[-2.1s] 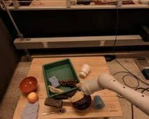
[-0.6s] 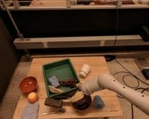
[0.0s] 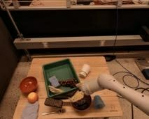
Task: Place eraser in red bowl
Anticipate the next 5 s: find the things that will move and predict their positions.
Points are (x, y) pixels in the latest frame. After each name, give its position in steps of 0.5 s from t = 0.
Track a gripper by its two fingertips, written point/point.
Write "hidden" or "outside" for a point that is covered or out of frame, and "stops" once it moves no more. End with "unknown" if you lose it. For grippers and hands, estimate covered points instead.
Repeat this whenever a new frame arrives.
dark rectangular eraser: (54, 103) (54, 103) (54, 103) (54, 103) (54, 103) (54, 103) (54, 103) (54, 103) (50, 107) (49, 104) (50, 102)
dark purple bowl: (81, 101) (81, 101) (81, 101) (81, 101) (81, 101) (81, 101) (81, 101) (81, 101) (81, 102) (81, 103) (78, 100)
small metal cup: (65, 103) (65, 103) (65, 103) (65, 103) hidden hidden hidden hidden hidden (52, 110) (43, 111)
metal fork: (54, 113) (54, 113) (54, 113) (54, 113) (54, 113) (54, 113) (54, 113) (54, 113) (54, 114) (55, 115) (54, 116)
black-handled utensil: (69, 97) (69, 97) (69, 97) (69, 97) (69, 97) (69, 97) (69, 97) (69, 97) (67, 100) (67, 100) (65, 98)
robot's right gripper: (76, 86)/(71, 100) (68, 83)/(65, 99) (57, 83)/(57, 102) (63, 87)/(63, 106) (62, 89)/(62, 109) (61, 93)/(61, 113) (59, 94)/(60, 114) (59, 96)/(60, 113) (58, 102)/(58, 106) (57, 102)/(57, 103) (57, 102)/(57, 103)

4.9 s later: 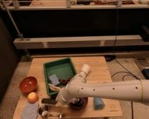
dark rectangular eraser: (50, 102) (50, 102) (50, 102) (49, 89) (48, 77) (48, 75) (48, 72) (49, 71) (48, 71) (47, 70) (44, 70)
robot's right gripper: (57, 102)/(57, 103) (57, 102)/(57, 103) (57, 102)/(57, 103) (57, 92)/(57, 93) (57, 79)/(57, 80) (57, 79)/(57, 80) (57, 73)/(57, 74) (57, 72)/(57, 73) (57, 72)/(57, 73) (57, 72)/(57, 73) (53, 71)/(53, 72)

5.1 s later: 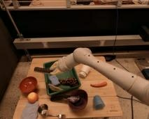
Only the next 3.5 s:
dark rectangular eraser: (43, 70) (41, 72) (41, 72) (37, 73) (33, 74) (30, 76) (28, 78) (28, 79)
robot's right gripper: (52, 71)/(53, 72) (51, 71)/(52, 72) (51, 71)/(51, 72) (44, 68)/(44, 69) (41, 71)/(41, 72) (37, 76)/(37, 77) (36, 78)/(36, 80) (36, 75)/(36, 84)

